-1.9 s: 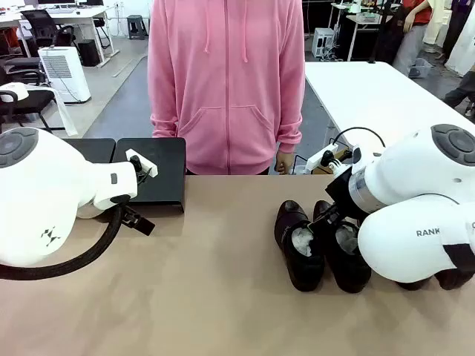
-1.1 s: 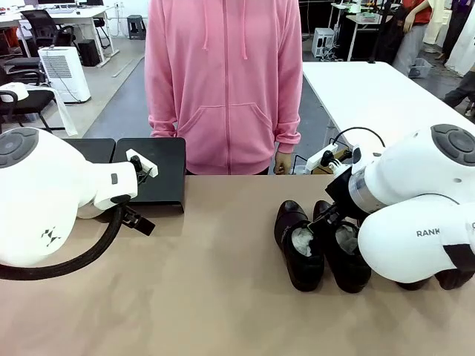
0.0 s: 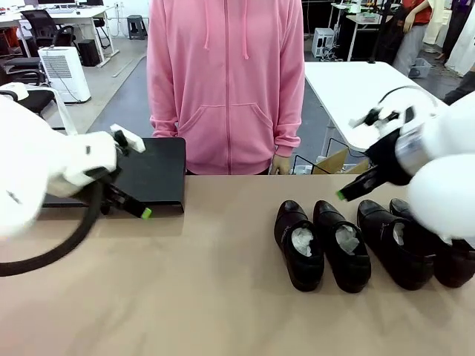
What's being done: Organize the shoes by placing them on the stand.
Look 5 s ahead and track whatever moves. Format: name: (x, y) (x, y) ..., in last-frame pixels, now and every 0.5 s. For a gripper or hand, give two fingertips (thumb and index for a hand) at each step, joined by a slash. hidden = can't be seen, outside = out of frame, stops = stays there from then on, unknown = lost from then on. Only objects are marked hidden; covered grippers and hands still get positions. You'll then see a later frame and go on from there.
black leather shoe: (299, 245) (299, 245) (299, 245) (299, 245) (299, 245) (292, 228) (263, 141) (246, 109) (232, 95) (230, 92) (237, 92)
brown shoe brush: hidden hidden hidden hidden hidden hidden hidden hidden (198, 73) (215, 74) (225, 75)
hand on the left: outside outside outside outside outside outside outside outside (196, 61)/(202, 56) (216, 63)/(225, 59) (228, 64)/(238, 60)
hand on the right: (272, 174)/(279, 179) (272, 174)/(279, 179) (272, 174)/(279, 179) (282, 166)/(292, 173) (280, 211)/(310, 215) (273, 205)/(303, 213) (255, 123)/(269, 148) (249, 97)/(250, 123) (247, 88)/(236, 110) (251, 87)/(235, 107) (258, 88)/(241, 107)
robot's left gripper: (146, 215)/(120, 199) (68, 169)/(52, 164) (46, 161)/(30, 160) stops
robot's right gripper: (366, 178)/(339, 195) (420, 158)/(400, 168) (454, 158)/(438, 164) (449, 158)/(433, 165) (451, 160)/(436, 167) (449, 162)/(436, 170) (445, 171)/(433, 180) (448, 170)/(438, 177) (446, 183)/(430, 193) (435, 210)/(419, 221) (433, 216)/(417, 227)

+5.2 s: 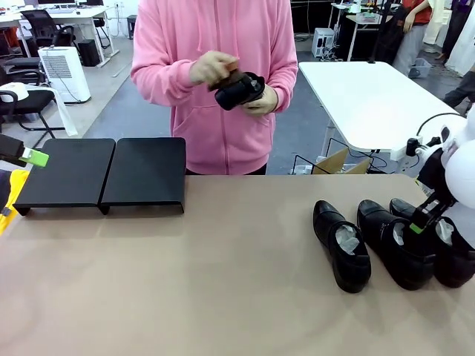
black leather shoe: (240, 90) (246, 88) (247, 89) (248, 90) (249, 91) (250, 99) (249, 113) (250, 118) (249, 125) (244, 128) (243, 130)
black leather shoe: (396, 245) (396, 245) (396, 245) (396, 245) (396, 245) (393, 239) (402, 206) (409, 190) (390, 193) (324, 198) (252, 251)
brown shoe brush: (225, 76) (219, 88) (221, 87) (223, 86) (225, 85) (234, 81) (232, 91) (235, 105) (232, 119) (233, 113) (238, 109)
hand on the left: (226, 63)/(237, 59) (213, 75)/(224, 73) (216, 75)/(226, 73) (219, 75)/(229, 74) (223, 76)/(231, 74) (235, 71)/(243, 71) (238, 78)/(245, 85) (240, 92)/(250, 98) (232, 106)/(240, 116) (236, 101)/(244, 110) (244, 98)/(252, 105)
hand on the right: (261, 88)/(243, 106) (268, 85)/(246, 104) (269, 87)/(247, 105) (269, 88)/(248, 106) (270, 90)/(249, 108) (268, 93)/(260, 113) (267, 95)/(268, 115) (265, 96)/(265, 115) (263, 99)/(264, 120) (261, 101)/(266, 125) (260, 102)/(266, 126)
robot's right gripper: (431, 218)/(415, 229) (428, 232)/(413, 242) (430, 239)/(412, 246) (423, 245)/(405, 251) (418, 250)/(407, 253) (413, 250)/(411, 250) (428, 206)/(427, 206) (433, 203)/(432, 203) (413, 200)/(411, 200) (343, 193)/(341, 193) (266, 269)/(264, 269)

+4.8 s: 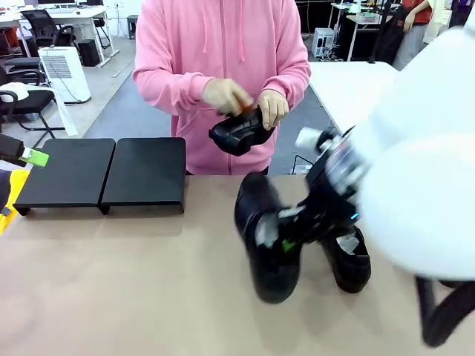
black leather shoe: (242, 131) (243, 128) (246, 118) (248, 109) (258, 89) (269, 82) (278, 81) (283, 89) (283, 89) (282, 91) (289, 88)
black leather shoe: (267, 237) (229, 271) (227, 276) (225, 282) stops
brown shoe brush: (237, 107) (240, 113) (234, 105) (229, 97) (235, 88) (243, 73) (252, 73) (252, 76) (256, 74) (261, 72) (252, 82)
hand on the left: (243, 96)/(251, 104) (245, 100)/(255, 108) (237, 93)/(243, 102) (228, 87)/(232, 96) (234, 77)/(237, 78) (238, 62)/(246, 60) (250, 59)/(260, 57) (253, 62)/(263, 57) (258, 59)/(268, 56) (263, 59)/(273, 55) (258, 70)/(268, 70)
hand on the right: (260, 102)/(266, 127) (260, 102)/(264, 125) (261, 97)/(263, 121) (262, 93)/(262, 117) (272, 88)/(260, 113) (282, 89)/(258, 106) (284, 90)/(251, 91) (286, 95)/(258, 93) (286, 95)/(258, 94) (283, 93)/(257, 102) (289, 86)/(272, 113)
robot's left gripper: (45, 162)/(28, 161) (45, 162)/(28, 161) (45, 162)/(28, 161) (45, 162)/(28, 161) (45, 162)/(28, 161) (45, 162)/(28, 161) (58, 167)/(41, 165) (168, 219)/(135, 217) (180, 221)/(145, 220) (256, 269)/(211, 262) (285, 303)/(236, 296)
robot's right gripper: (286, 251)/(284, 251) (247, 282)/(245, 281) (240, 291)/(235, 290) (249, 278)/(223, 273) (280, 267)/(237, 257) (273, 269)/(231, 259) (283, 260)/(241, 248) (371, 208)/(331, 186) (379, 206)/(339, 183) (415, 198)/(373, 174) (413, 199)/(371, 175)

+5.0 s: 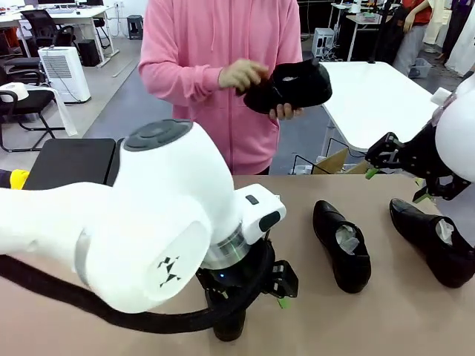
black leather shoe: (289, 88) (276, 91) (291, 95) (288, 99) (278, 98) (289, 105) (298, 109) (293, 105) (287, 104) (288, 109) (281, 118)
black leather shoe: (224, 284) (224, 284) (224, 284) (224, 284) (226, 284) (222, 262) (183, 217) (129, 161) (127, 146) (122, 154) (121, 158)
brown shoe brush: (252, 82) (266, 69) (250, 98) (253, 94) (266, 81) (256, 95) (252, 104) (263, 97) (257, 93) (232, 91) (220, 102)
hand on the left: (258, 70)/(268, 70) (272, 56)/(284, 52) (257, 86)/(267, 86) (258, 82)/(267, 84) (273, 67)/(284, 66) (263, 82)/(273, 81) (256, 93)/(266, 93) (263, 86)/(272, 90) (255, 82)/(262, 92) (232, 80)/(239, 91) (220, 91)/(225, 104)
hand on the right: (289, 86)/(272, 113) (282, 82)/(276, 116) (291, 85)/(292, 120) (287, 84)/(285, 123) (282, 85)/(278, 123) (288, 89)/(288, 128) (292, 93)/(290, 128) (290, 94)/(281, 125) (290, 94)/(279, 127) (286, 92)/(273, 123) (279, 97)/(274, 120)
robot's left gripper: (285, 303)/(236, 296) (284, 278)/(238, 279) (275, 279)/(234, 282) (262, 289)/(236, 290) (248, 290)/(244, 290) (253, 287)/(250, 287) (194, 221)/(192, 221) (135, 169)/(133, 169) (136, 156)/(134, 155) (131, 160)/(129, 160) (130, 164)/(128, 164)

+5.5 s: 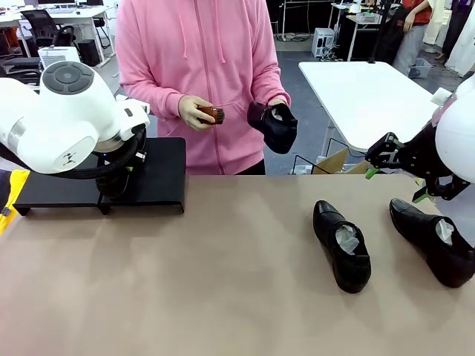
black leather shoe: (273, 127) (284, 202) (294, 243) (296, 248) stops
black leather shoe: (342, 246) (342, 246) (342, 246) (342, 246) (342, 246) (342, 246) (342, 246) (339, 220) (335, 194) (332, 168) (275, 114)
brown shoe brush: (210, 116) (212, 121) (209, 123) (212, 124) (209, 125) (214, 124) (215, 125) (215, 124) (215, 124) (215, 124) (212, 121)
hand on the left: (212, 105)/(215, 120) (215, 111)/(213, 128) (212, 113)/(207, 131) (214, 114)/(210, 131) (211, 115)/(209, 133) (216, 113)/(218, 131) (217, 115)/(219, 132) (218, 115)/(218, 132) (218, 115)/(216, 133) (218, 115)/(215, 133) (214, 112)/(214, 129)
hand on the right: (272, 103)/(277, 119) (277, 182)/(306, 196) (289, 221)/(315, 237) (295, 226)/(319, 240) (281, 164)/(289, 171) (266, 162)/(270, 165) (280, 164)/(284, 169) (294, 159)/(301, 164) (308, 154)/(318, 159) (322, 148)/(335, 154) (261, 119)/(272, 127)
robot's left gripper: (130, 167)/(129, 167) (127, 164)/(126, 163) (127, 169)/(126, 169) (134, 163)/(122, 160) (129, 158)/(116, 157) stops
robot's right gripper: (413, 199)/(370, 175) (413, 199)/(370, 175) (413, 199)/(370, 175) (413, 199)/(370, 175) (413, 200)/(371, 177) (413, 200)/(371, 177) (413, 200)/(371, 177) outside/(423, 180) outside/(474, 222) outside outside/(468, 227)

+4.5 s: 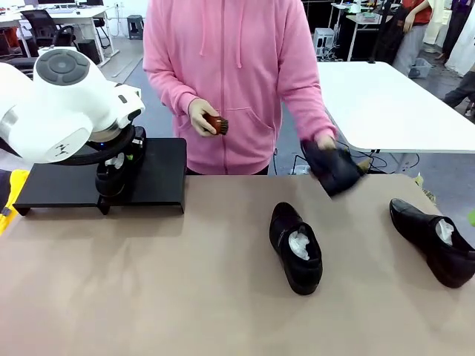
black leather shoe: (332, 168) (275, 114) (256, 102) (246, 99) (252, 96) (259, 91) (266, 87) (266, 86) (259, 90) (255, 95) (261, 91)
black leather shoe: (436, 243) (436, 243) (436, 243) (436, 243) (436, 243) (436, 243) (436, 243) (436, 243) (436, 243) (436, 243) (451, 222)
brown shoe brush: (215, 124) (212, 121) (207, 118) (228, 92) (243, 81) (244, 78) (243, 80) (241, 82) (251, 75) (247, 82) (250, 77)
hand on the left: (218, 115)/(215, 133) (214, 112)/(214, 129) (208, 108)/(208, 125) (229, 78)/(236, 79) (248, 68)/(258, 65) (248, 64)/(258, 60) (246, 66)/(256, 62) (241, 70)/(250, 68) (255, 62)/(265, 59) (249, 69)/(258, 67) (250, 63)/(260, 60)
hand on the right: (322, 148)/(335, 154) (261, 119)/(272, 127) (242, 115)/(254, 121) (259, 96)/(248, 117) (272, 91)/(255, 114) (279, 90)/(259, 109) (283, 90)/(264, 106) (283, 89)/(263, 105) (278, 87)/(260, 109) (275, 88)/(259, 113) (280, 91)/(263, 110)
robot's right gripper: outside outside/(468, 227) (466, 246)/(421, 248) (451, 239)/(407, 237) (454, 220)/(411, 227) (450, 229)/(410, 234) (449, 243)/(410, 246) (434, 246)/(405, 248) (431, 246)/(419, 248) (429, 247)/(426, 248) (442, 234)/(440, 234)

